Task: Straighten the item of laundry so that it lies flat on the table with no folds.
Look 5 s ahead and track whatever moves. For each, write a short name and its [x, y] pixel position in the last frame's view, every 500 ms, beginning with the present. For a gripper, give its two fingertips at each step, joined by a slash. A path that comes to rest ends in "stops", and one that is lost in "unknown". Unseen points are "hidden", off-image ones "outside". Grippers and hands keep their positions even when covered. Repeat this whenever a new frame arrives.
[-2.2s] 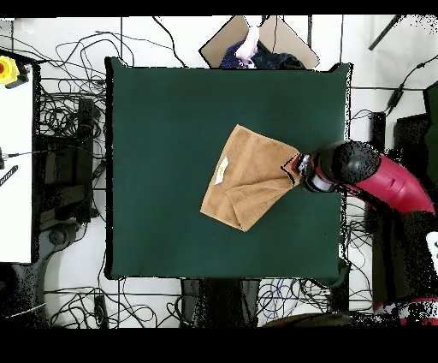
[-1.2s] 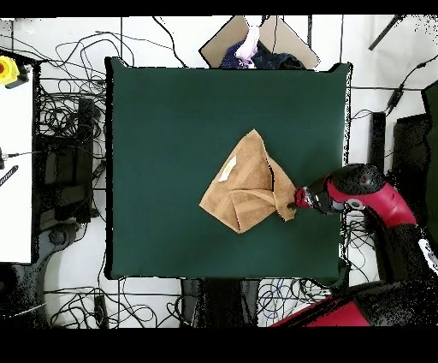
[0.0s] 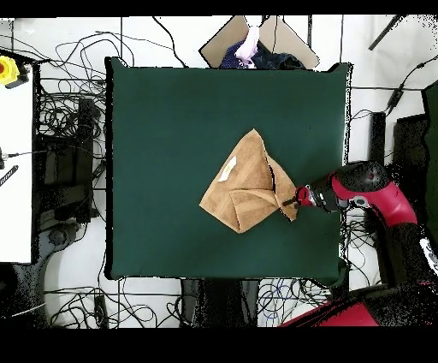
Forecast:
tan towel with white label: [248, 186] [250, 186] [254, 179] [256, 176] stops
gripper: [283, 204]/[290, 205] [285, 202]/[293, 202] [298, 171]/[308, 169] [309, 139]/[322, 136] [311, 140]/[325, 136] [298, 151]/[312, 148] [266, 163]/[279, 162] [236, 181]/[248, 181] [230, 194]/[242, 194] [232, 199]/[243, 199] [232, 199]/[243, 199]

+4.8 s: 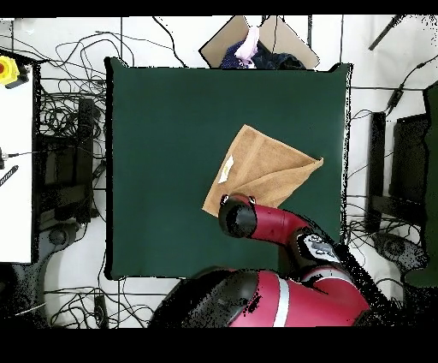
gripper: [232, 199]/[243, 199] [234, 198]/[243, 199] [240, 198]/[240, 198] [240, 198]/[240, 198] [242, 199]/[243, 199] [239, 200]/[248, 202] [238, 200]/[249, 202] [238, 200]/[249, 202] [239, 199]/[250, 200] stops

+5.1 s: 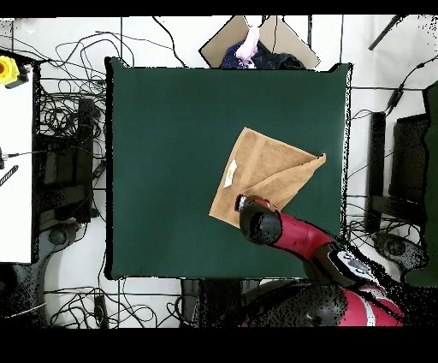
tan towel with white label: [261, 178] [261, 178] [261, 177] [261, 177] [263, 179] [270, 184] [283, 199] [290, 212] [292, 215] stops
gripper: [243, 198]/[254, 200] [243, 198]/[254, 200] [250, 198]/[250, 198] [250, 198]/[250, 198] [255, 200]/[255, 200] [286, 222]/[286, 222] [312, 240]/[312, 240] [317, 258]/[317, 258] [304, 264]/[315, 268] [295, 265]/[306, 269] [296, 245]/[308, 248]

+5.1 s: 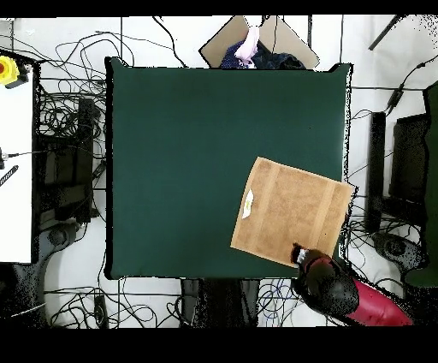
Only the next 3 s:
gripper: [296, 243]/[307, 247] [288, 219]/[301, 222] [281, 208]/[293, 211] [276, 208]/[289, 210] [276, 210]/[288, 212] stops

